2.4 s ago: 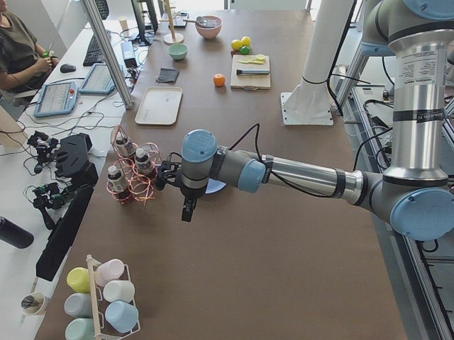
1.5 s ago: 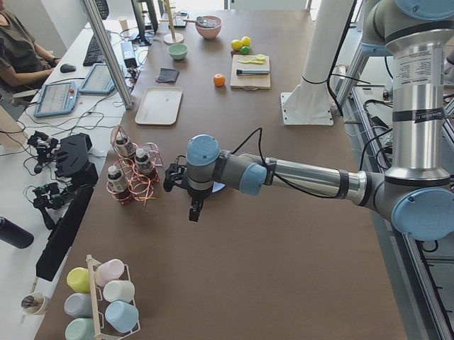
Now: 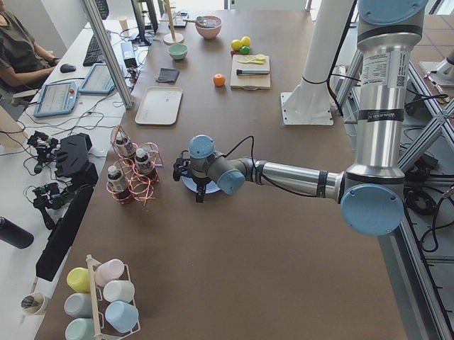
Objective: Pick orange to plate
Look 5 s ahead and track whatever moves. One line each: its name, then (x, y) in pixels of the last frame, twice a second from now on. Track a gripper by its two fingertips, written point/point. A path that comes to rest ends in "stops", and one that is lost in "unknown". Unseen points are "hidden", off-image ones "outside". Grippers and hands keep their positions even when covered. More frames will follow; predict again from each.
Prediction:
blue plate: (205, 174) (205, 173) (204, 171) (203, 169) (198, 143) (208, 126) (219, 109) (227, 102) stops
left gripper: (199, 203)/(201, 197) (199, 200)/(200, 195) (199, 197)/(200, 193) (199, 194)/(199, 190) (195, 166)/(196, 162) (209, 146)/(209, 142) (224, 125)/(224, 122) (233, 116)/(233, 113) (234, 115)/(234, 112) (232, 115)/(233, 113) (228, 117)/(229, 114)
right gripper: outside outside outside outside outside outside (223, 70)/(223, 67) (224, 75)/(225, 71) (222, 81)/(222, 75) stops

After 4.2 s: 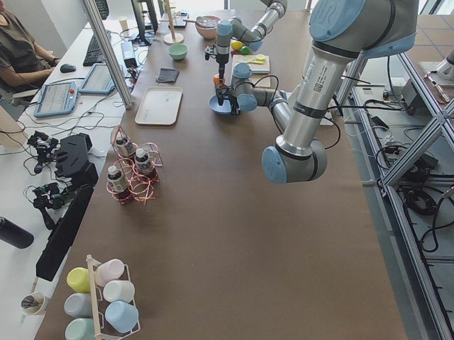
orange: (219, 80) (218, 78) (219, 77) (228, 84) hidden hidden hidden hidden hidden (230, 103) (230, 103)
left gripper: (235, 115)/(235, 112) (231, 116)/(231, 113) (226, 118)/(227, 115) (213, 130)/(214, 127) (212, 132)/(213, 128) (210, 134)/(211, 130) (208, 135)/(210, 132) (200, 139)/(202, 135) (195, 173)/(197, 168) (190, 209)/(193, 203) (190, 220)/(192, 215)
right gripper: (221, 83)/(221, 77) (219, 81)/(220, 76) (219, 81)/(220, 75) (228, 86)/(229, 80) (229, 91)/(230, 85) (230, 96)/(231, 91) (231, 101)/(232, 95) (223, 87)/(224, 82) outside outside outside

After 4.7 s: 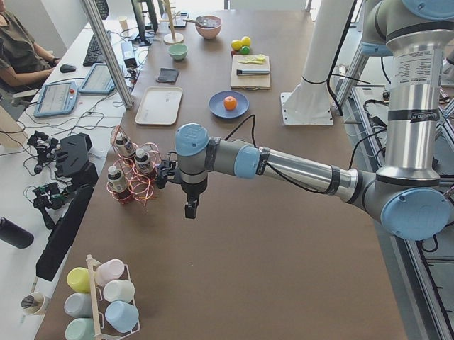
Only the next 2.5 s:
left gripper: (190, 218)/(192, 212) (191, 222)/(192, 217) (191, 227)/(193, 221) (192, 231)/(193, 225) (193, 234)/(195, 229) (195, 238)/(196, 232)

